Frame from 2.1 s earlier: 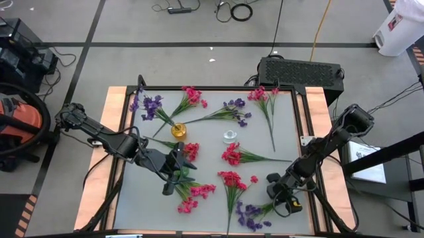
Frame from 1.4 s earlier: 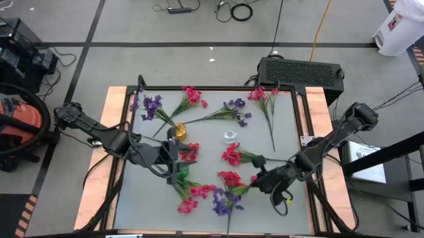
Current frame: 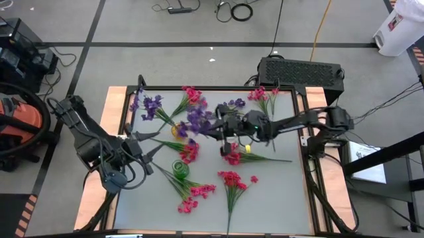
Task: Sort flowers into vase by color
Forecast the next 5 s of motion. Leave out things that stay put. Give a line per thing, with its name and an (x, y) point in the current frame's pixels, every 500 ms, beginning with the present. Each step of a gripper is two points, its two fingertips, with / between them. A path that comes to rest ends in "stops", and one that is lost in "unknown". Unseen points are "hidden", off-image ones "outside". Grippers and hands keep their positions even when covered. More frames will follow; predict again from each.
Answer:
purple flower bunch: (197, 124) (187, 113) (178, 103) (172, 100) (168, 100) (166, 108) (164, 112) (164, 112) (162, 111) (159, 112) (158, 117)
robot's right gripper: (199, 131)/(199, 130) (177, 129)/(177, 129) (174, 113)/(174, 113) (172, 114)/(172, 114) (172, 112)/(172, 112) (171, 117)/(171, 117) (170, 118)/(170, 118) (168, 121)/(168, 120) (168, 121)/(168, 121) (170, 120)/(170, 113) (173, 125)/(173, 113)

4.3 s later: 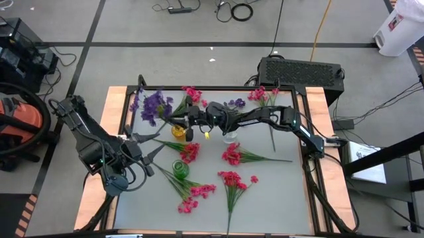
purple flower bunch: (160, 110) (158, 116) stops
robot's left gripper: (160, 134)/(166, 144) (160, 134)/(166, 144) (161, 135)/(166, 145) (164, 139)/(169, 150) (169, 130)/(174, 142) (172, 94)/(179, 105) (183, 71)/(188, 80) (198, 69)/(202, 76) (205, 78)/(209, 85) (207, 87)/(210, 93) (210, 93)/(212, 99)
robot's right gripper: (169, 118)/(169, 115) (170, 125)/(170, 114) (181, 122)/(181, 109) (203, 130)/(201, 117) (213, 131)/(211, 118) (233, 123)/(230, 108) (253, 128)/(250, 112) (254, 138)/(252, 124) (250, 139)/(248, 125) (249, 141)/(248, 127) (250, 145)/(247, 131)

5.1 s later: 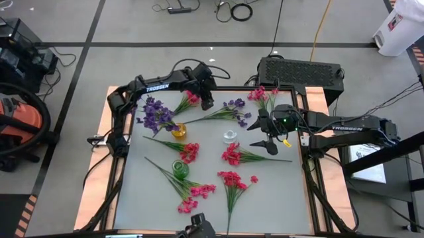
purple flower bunch: (226, 114) (226, 114) (226, 114) (226, 114) (226, 114) (226, 114) (226, 114) (226, 113) (226, 113) (227, 112) (235, 109)
robot's left gripper: (211, 94)/(213, 101) (215, 98)/(218, 104) (210, 105)/(212, 112) (207, 98)/(210, 104) (208, 105)/(210, 112) (206, 110)/(209, 117) (207, 112)/(209, 119) (206, 113)/(208, 119) (205, 116)/(206, 117) (208, 117)/(208, 117) (215, 113)/(215, 113)

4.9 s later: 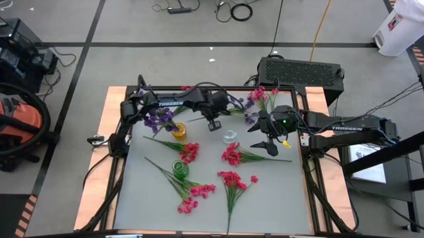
purple flower bunch: (233, 110) (239, 102) (235, 83) (216, 60) (174, 55) (154, 52) (167, 52) (180, 53) (189, 58) (194, 71) (194, 70)
robot's left gripper: (213, 114)/(213, 114) (220, 108)/(220, 108) (210, 91)/(210, 91) (183, 75)/(183, 75) (144, 73)/(144, 73) (134, 78)/(134, 78) (138, 77)/(138, 77) (164, 75)/(164, 75) (186, 85)/(186, 85) (182, 95)/(182, 95) (181, 95)/(181, 95)
robot's right gripper: (250, 146)/(248, 132) (250, 146)/(248, 133) (250, 146)/(248, 133) (250, 146)/(248, 132) (250, 146)/(247, 132) (250, 146)/(247, 132) (249, 146)/(247, 132) (243, 149)/(242, 136) (235, 146)/(233, 133) (228, 136)/(226, 122) (227, 119)/(228, 105)

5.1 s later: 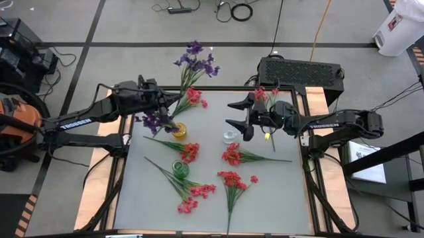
purple flower bunch: (194, 70) (196, 72) (197, 75) (199, 78) (202, 82) (201, 83) (200, 83) (199, 84) (194, 93) (189, 98) (188, 101)
robot's left gripper: (181, 95)/(181, 95) (182, 98)/(182, 98) (182, 99)/(182, 99) (182, 100)/(182, 100) (186, 104)/(186, 104) (187, 104)/(187, 104) (186, 101)/(187, 106) (171, 88)/(172, 95) (157, 91)/(159, 98) stops
robot's right gripper: (226, 120)/(227, 106) (214, 116)/(216, 101) (193, 105)/(196, 91) (189, 96)/(193, 83) (190, 95)/(192, 87) (191, 92)/(191, 91) (191, 92)/(191, 92) (190, 93)/(190, 93) (185, 102)/(185, 102) (183, 107)/(183, 107) (183, 110)/(183, 110)

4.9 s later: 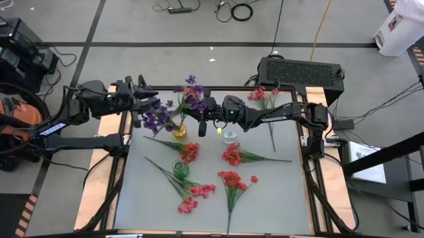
purple flower bunch: (188, 100) (188, 104) (187, 109) (187, 113) (187, 117) stops
robot's left gripper: (158, 93)/(159, 100) (160, 94)/(162, 100) (163, 95)/(165, 101) (163, 95)/(165, 102) (163, 95)/(165, 102) (163, 95)/(165, 102) (163, 95)/(165, 102) (153, 93)/(155, 99) (136, 93)/(140, 98) (135, 108)/(138, 113) (139, 112)/(142, 116)
robot's right gripper: (183, 110)/(183, 110) (181, 113)/(181, 113) (181, 115)/(181, 113) (181, 120)/(182, 110) (179, 127)/(181, 115) (180, 127)/(181, 115) (189, 129)/(189, 117) (205, 135)/(205, 124) (226, 129)/(227, 118) (248, 126)/(250, 114) (264, 126)/(268, 115)

